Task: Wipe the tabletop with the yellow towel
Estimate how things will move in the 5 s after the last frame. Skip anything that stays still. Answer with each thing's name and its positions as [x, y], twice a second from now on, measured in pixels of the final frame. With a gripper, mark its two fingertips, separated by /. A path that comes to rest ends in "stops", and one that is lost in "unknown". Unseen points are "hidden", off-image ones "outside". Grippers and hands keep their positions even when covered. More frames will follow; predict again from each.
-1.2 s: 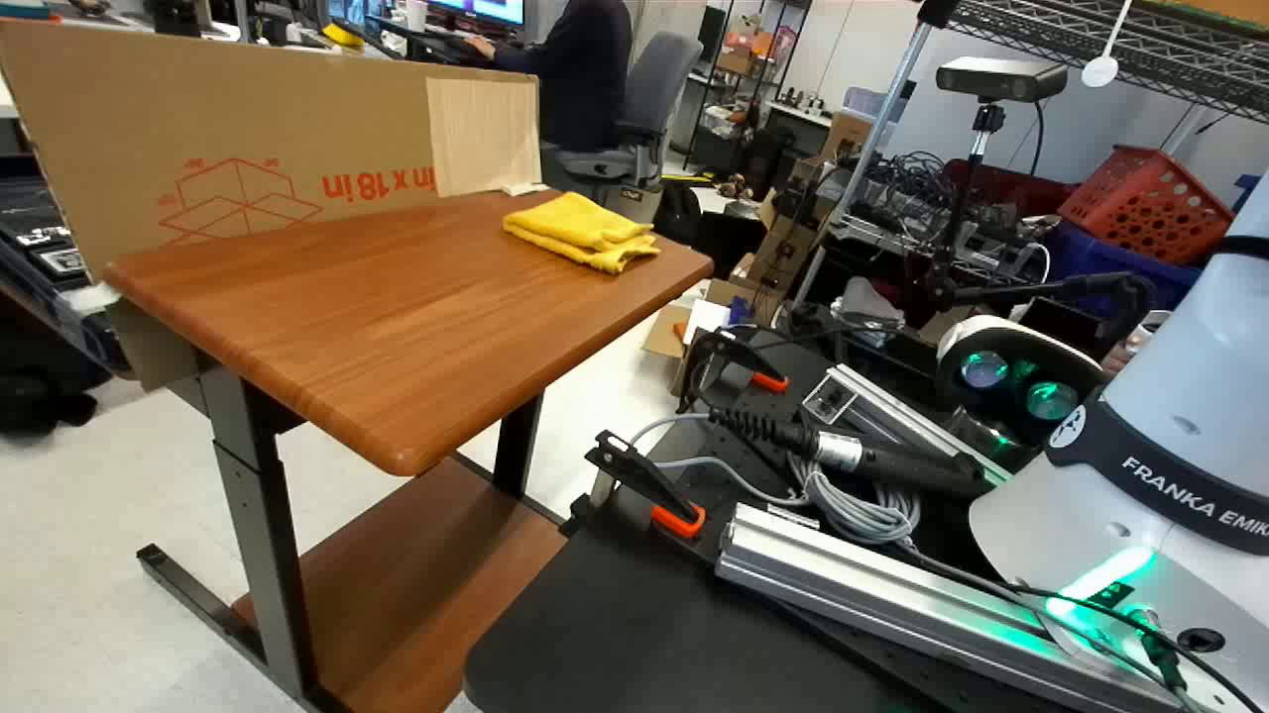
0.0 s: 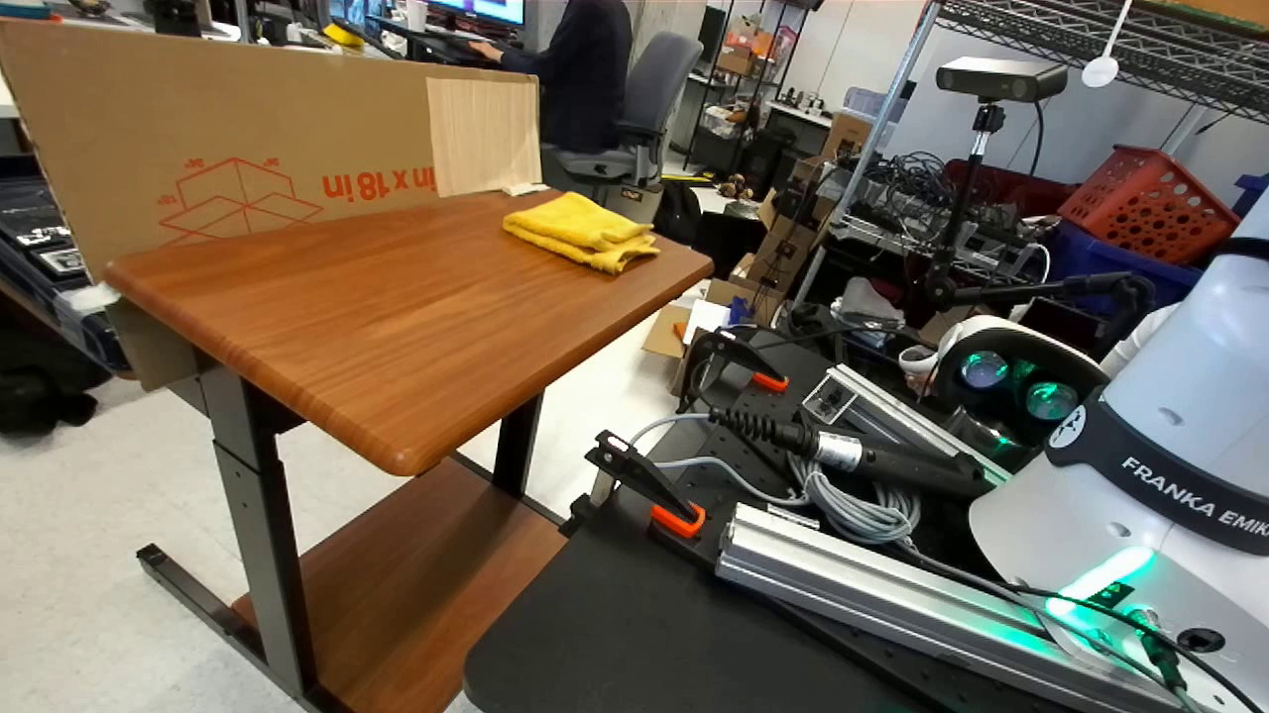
yellow towel: [579, 230] [579, 230] [579, 230] [579, 230] [579, 230] [579, 230] [561, 237] [516, 255] [467, 275] [431, 278] [482, 220]
gripper: [802, 11]/outside [745, 78]/[681, 44] [714, 91]/[653, 59] [675, 131]/[611, 101] [631, 187]/[576, 160] [613, 205]/[563, 179] [612, 247]/[562, 225] [576, 270]/[520, 249] [503, 318]/[422, 297] [478, 297]/[400, 265] [513, 232]/[465, 197]

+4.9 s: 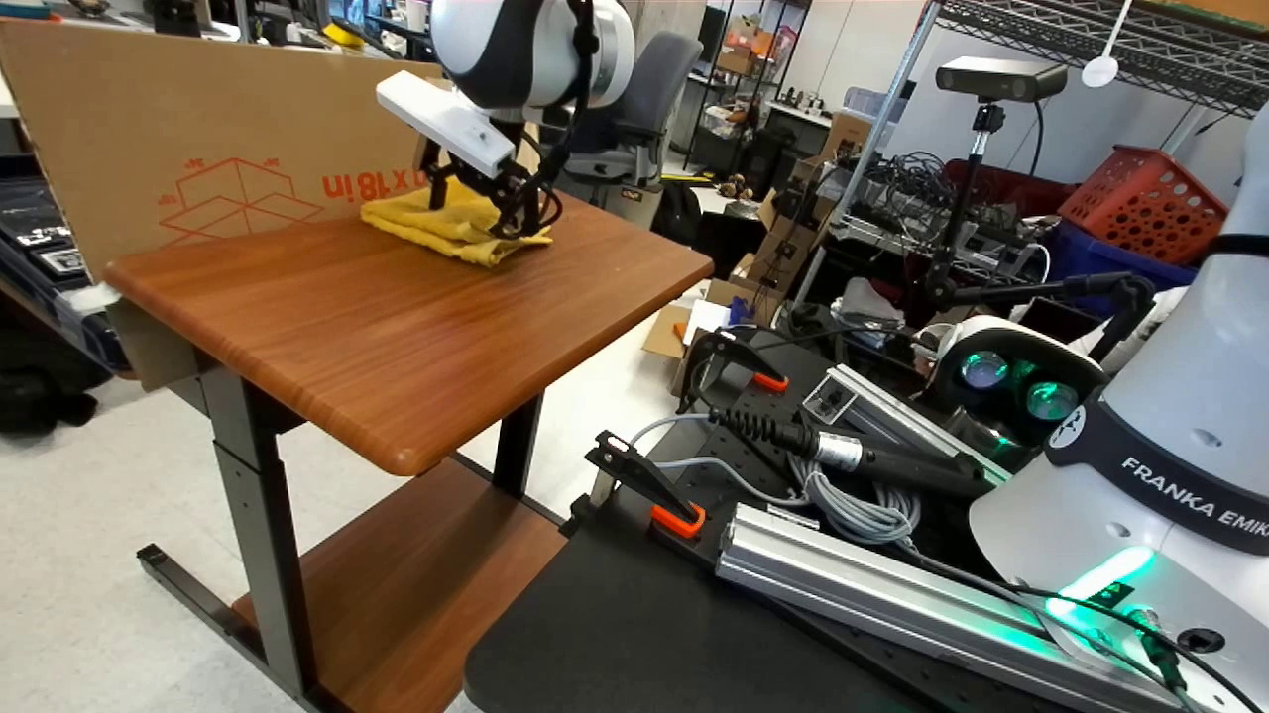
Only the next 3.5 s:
yellow towel: [454, 222] [558, 214] [602, 222] [563, 249] [491, 292] [388, 317] [378, 259] [410, 232]
gripper: [495, 243]/[440, 207] [593, 228]/[559, 197] [649, 239]/[619, 214] [597, 249]/[552, 223] [540, 303]/[474, 280] [452, 325]/[373, 295] [441, 267]/[383, 231] [482, 216]/[437, 178]

